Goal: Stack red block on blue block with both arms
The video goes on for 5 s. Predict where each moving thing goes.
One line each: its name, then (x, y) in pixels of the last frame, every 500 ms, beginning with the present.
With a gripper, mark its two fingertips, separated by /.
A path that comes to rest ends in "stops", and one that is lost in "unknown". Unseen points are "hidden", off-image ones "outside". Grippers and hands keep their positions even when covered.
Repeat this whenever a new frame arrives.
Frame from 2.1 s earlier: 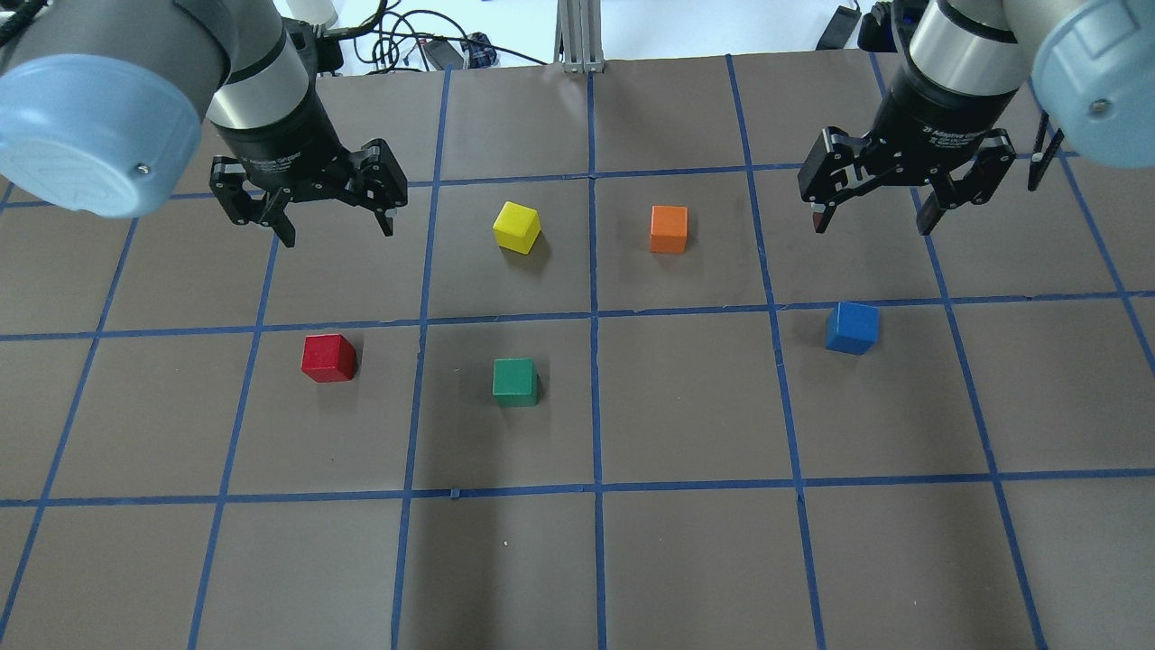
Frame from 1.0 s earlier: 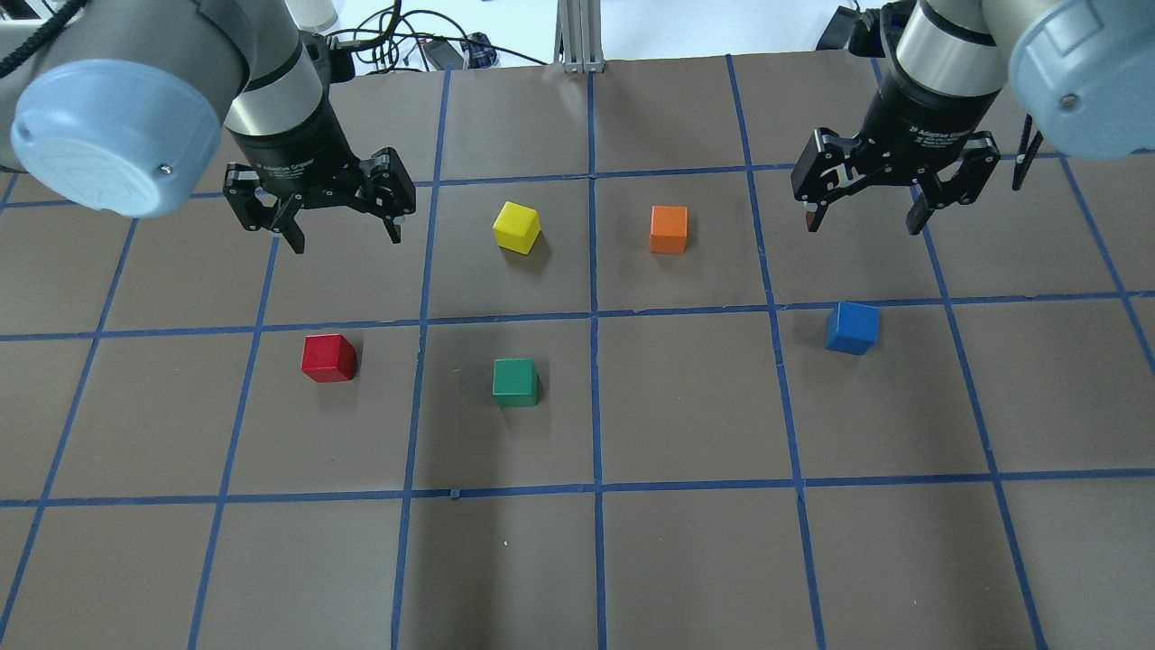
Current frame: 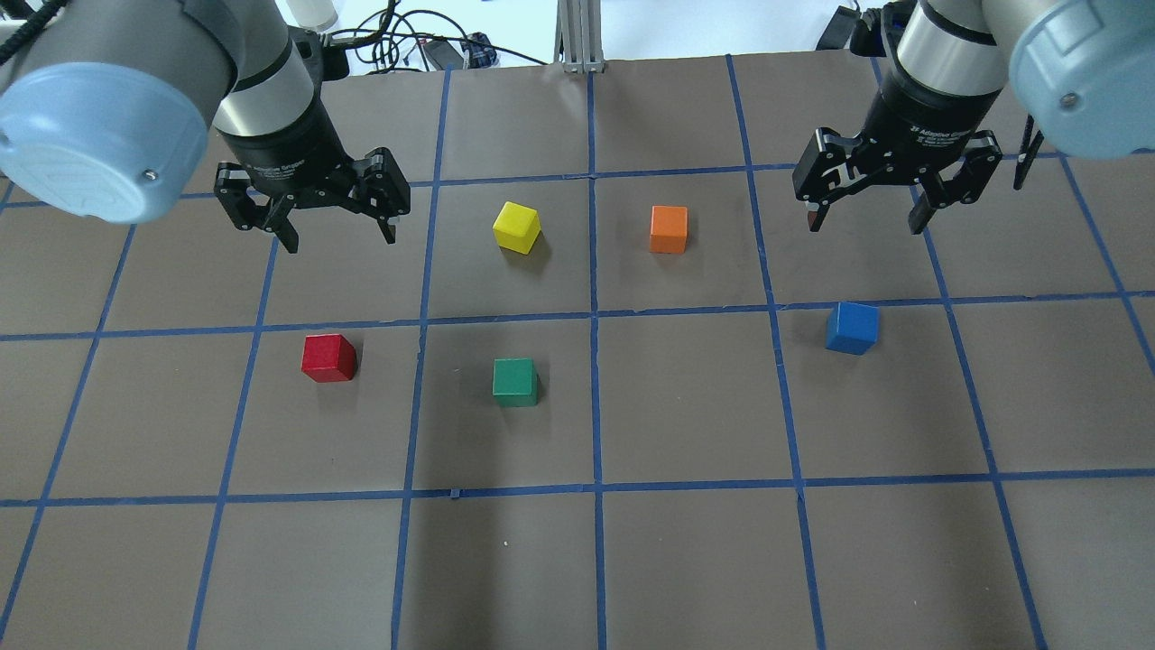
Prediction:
red block: (328, 358) (328, 358) (328, 358) (328, 358) (328, 358) (328, 358) (328, 358) (328, 358) (326, 356) (339, 333) (371, 291)
robot's left gripper: (300, 246)/(389, 238) (299, 250)/(387, 241) (286, 253)/(373, 244) (260, 269)/(345, 258) (239, 296)/(316, 287) (269, 328)/(338, 328) (267, 346)/(332, 346) (284, 348)/(346, 347) (300, 353)/(350, 352) (306, 332)/(341, 333) (334, 278)/(373, 279)

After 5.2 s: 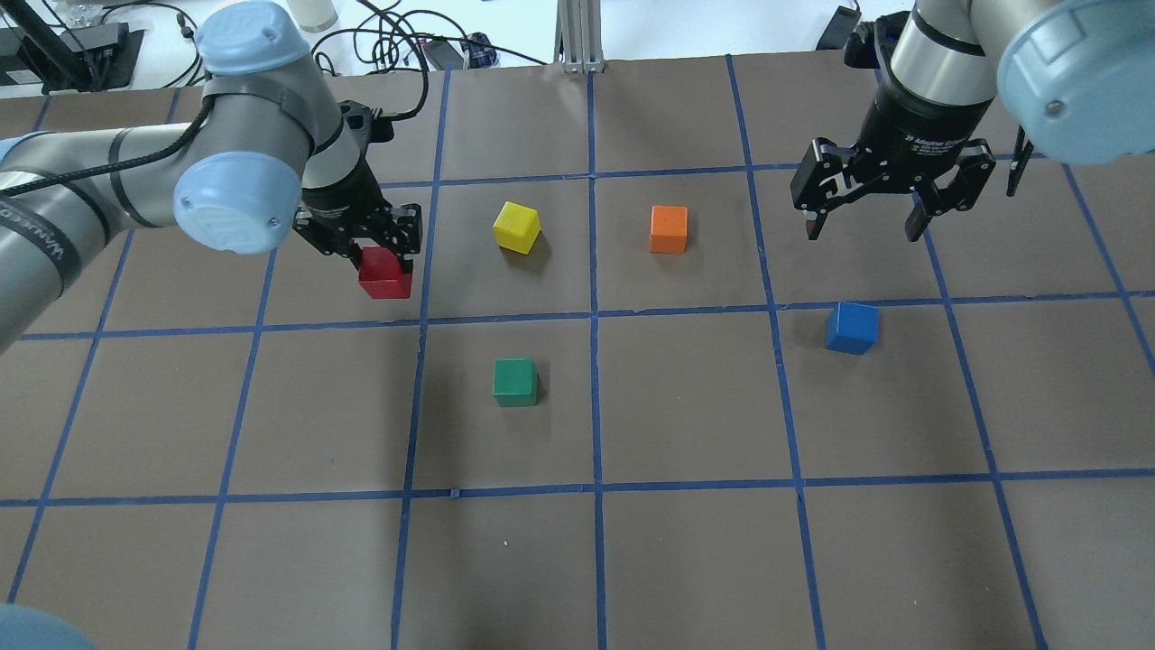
red block: (384, 273) (482, 288) (553, 309) (590, 320) (603, 325) stops
robot's left gripper: (367, 269)/(407, 268) (463, 286)/(503, 281) (541, 309)/(580, 303) (580, 324)/(617, 318) (582, 326)/(620, 321) (559, 316)/(624, 307) (488, 286)/(557, 280) (357, 239)/(437, 240) (263, 216)/(346, 219) (237, 218)/(320, 219) (233, 216)/(317, 217)
robot's right gripper: (815, 233)/(906, 234) (815, 231)/(906, 233) (816, 230)/(907, 232) (816, 229)/(907, 230) (835, 232)/(927, 226) (844, 231)/(938, 222) (822, 228)/(914, 228) (809, 228)/(901, 236) (772, 238)/(859, 248) (707, 253)/(788, 265) (652, 265)/(724, 281)

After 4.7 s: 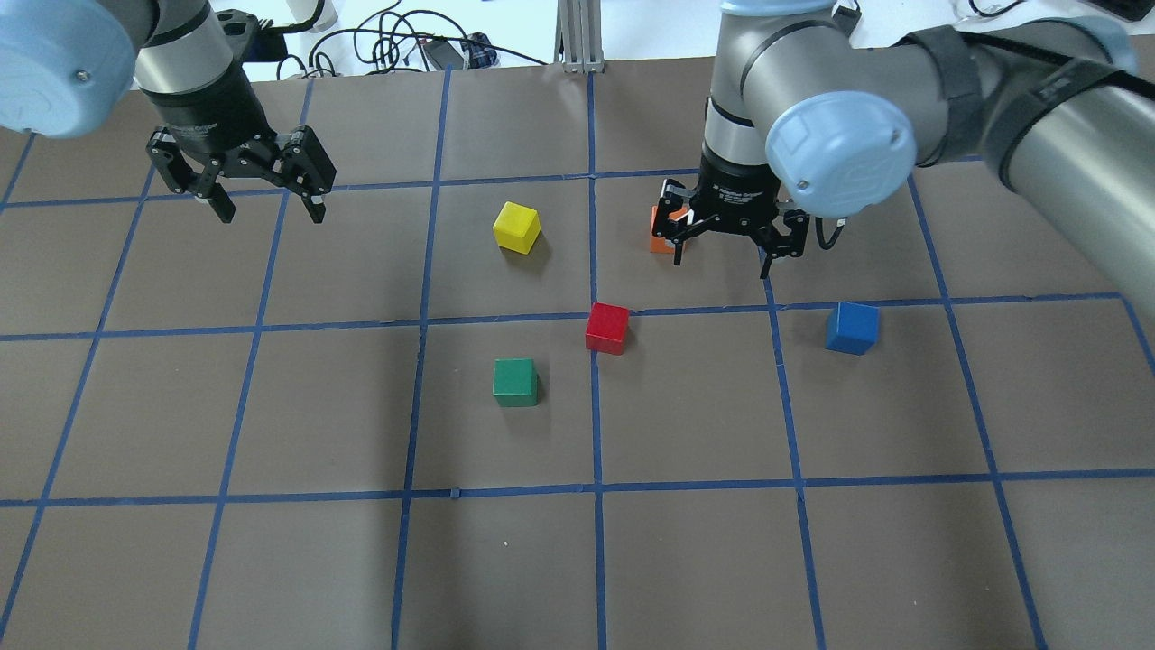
red block: (608, 327) (608, 327) (608, 327) (608, 327) (608, 327) (608, 327) (606, 330) (622, 307) (639, 282) (724, 248) (795, 241)
robot's right gripper: (686, 259)/(764, 271) (639, 268)/(708, 286) (601, 277)/(664, 299) (583, 289)/(643, 311) (579, 301)/(638, 322) (578, 313)/(637, 334) (589, 328)/(631, 343) (592, 322)/(627, 335) (614, 289)/(652, 300) (701, 250)/(743, 259) (774, 242)/(817, 251)

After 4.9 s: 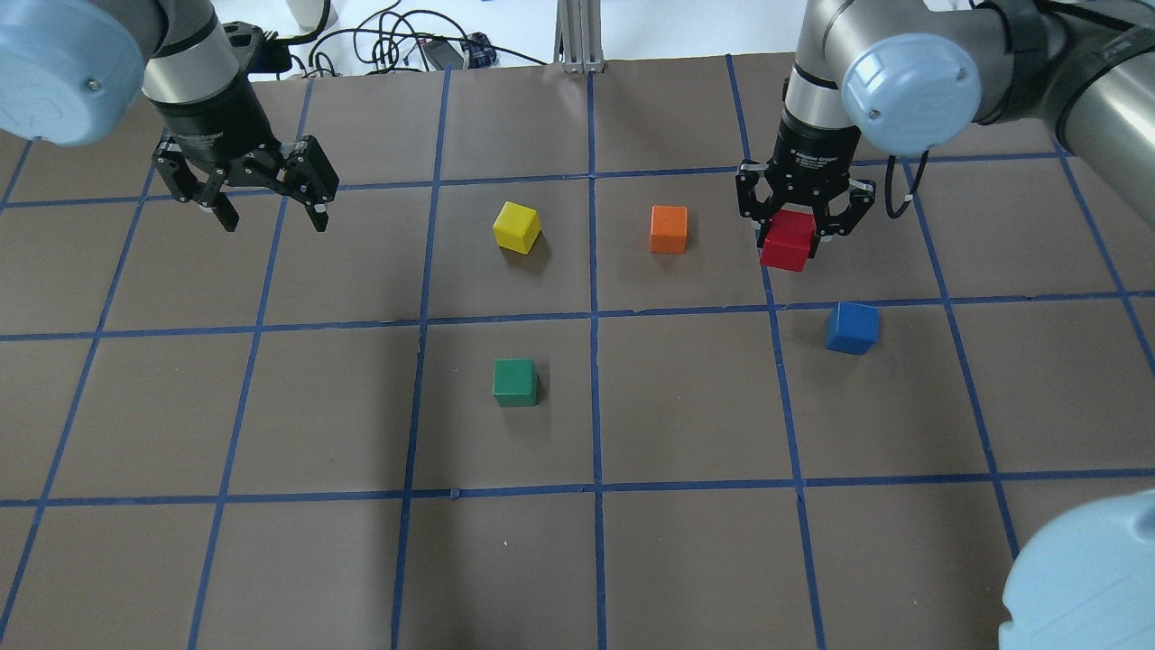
red block: (789, 240) (836, 244) (859, 262) (863, 277) (863, 286) (861, 296) (866, 299) stops
robot's left gripper: (238, 226)/(321, 226) (243, 234)/(325, 234) (252, 240)/(333, 240) (253, 241)/(334, 241) (254, 242)/(334, 242) (255, 244)/(335, 244) (256, 245)/(336, 246) (256, 246)/(336, 246) (256, 246)/(336, 246) (255, 245)/(335, 245) (252, 235)/(337, 230)
robot's right gripper: (767, 243)/(811, 252) (820, 241)/(864, 250) (835, 264)/(878, 274) (842, 279)/(885, 290) (841, 284)/(883, 295) (838, 296)/(880, 307) (844, 300)/(886, 309) (844, 308)/(887, 317) (841, 306)/(891, 316) (842, 290)/(916, 302) (841, 230)/(923, 239)

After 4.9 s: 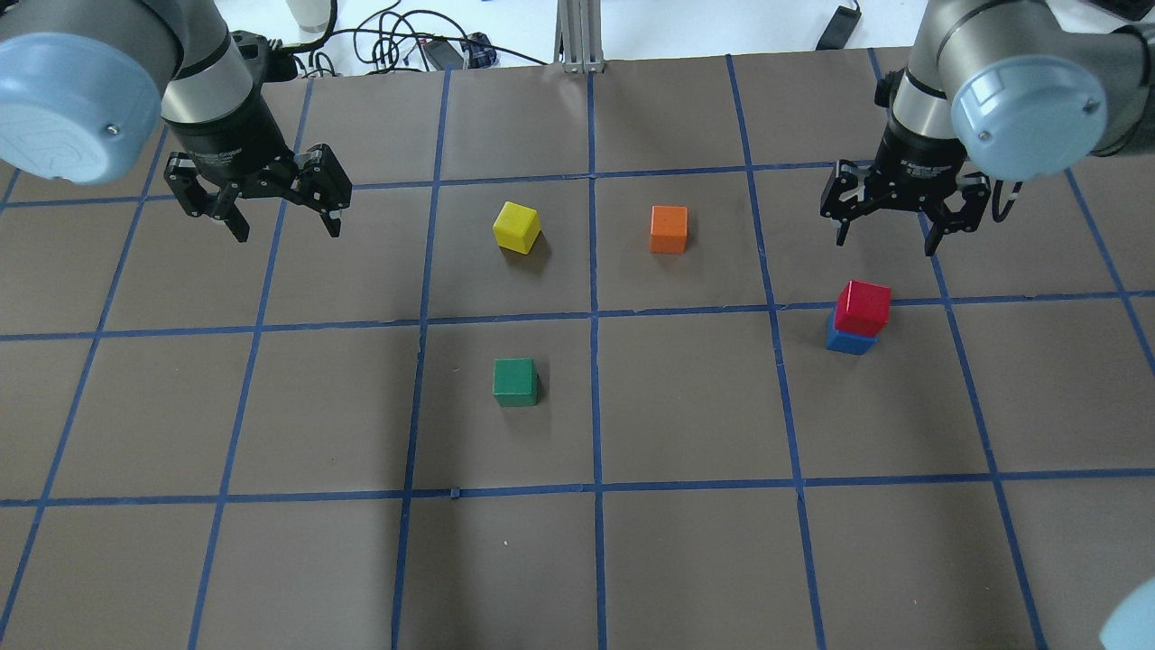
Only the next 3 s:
robot's left gripper: (250, 236)/(335, 232) (292, 246)/(380, 242) (320, 249)/(406, 246) (305, 244)/(394, 244) stops
robot's right gripper: (844, 239)/(925, 248) (822, 195)/(912, 203) (806, 185)/(900, 194) (804, 196)/(898, 203) stops

